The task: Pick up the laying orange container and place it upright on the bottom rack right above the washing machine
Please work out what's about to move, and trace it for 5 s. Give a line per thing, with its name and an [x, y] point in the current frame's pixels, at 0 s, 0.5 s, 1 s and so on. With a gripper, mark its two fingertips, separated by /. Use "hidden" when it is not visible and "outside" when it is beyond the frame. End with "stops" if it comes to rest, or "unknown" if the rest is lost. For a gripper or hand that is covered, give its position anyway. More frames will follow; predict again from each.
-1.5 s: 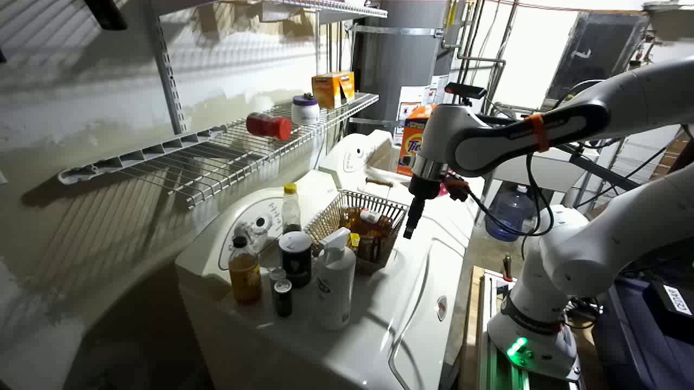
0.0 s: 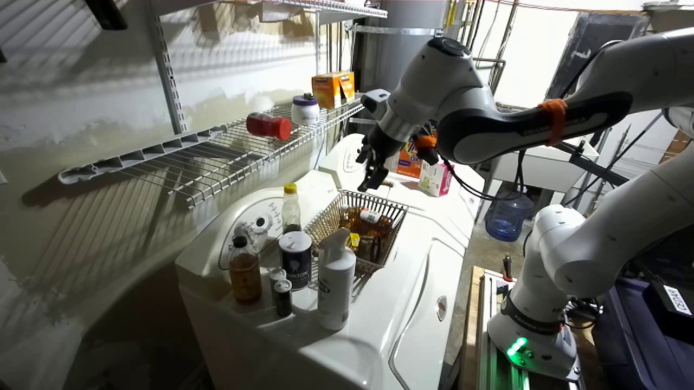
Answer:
gripper: [359, 163]/[361, 190] [326, 136]/[328, 164] [327, 137]/[329, 165] [324, 132]/[325, 160] [300, 121]/[301, 147] [277, 127]/[277, 151] [281, 112]/[278, 134] [286, 98]/[277, 117] [284, 102]/[272, 119] [278, 106]/[266, 122] [279, 110]/[266, 126]

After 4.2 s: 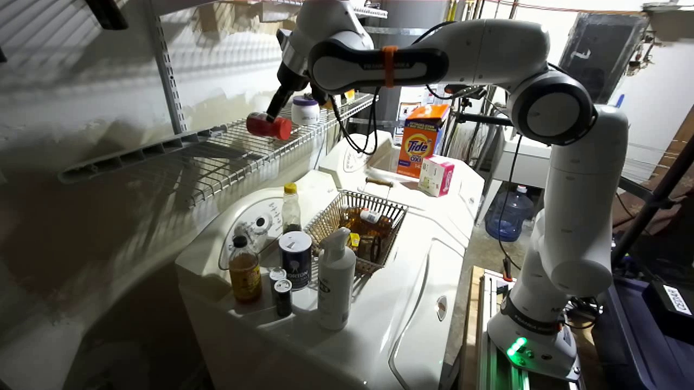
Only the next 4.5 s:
orange-red container with red lid: [268, 126] [268, 126] [269, 126] [269, 125] [272, 120] [270, 121] [268, 122] [264, 122] [258, 124] [251, 126]
gripper: [282, 104]/[270, 121] [278, 106]/[266, 122] [279, 114]/[266, 129] [276, 122]/[267, 132] [278, 116]/[272, 128] [271, 109]/[271, 125] [268, 112]/[275, 129] [261, 112]/[274, 127] [252, 113]/[270, 125] [241, 117]/[262, 123]

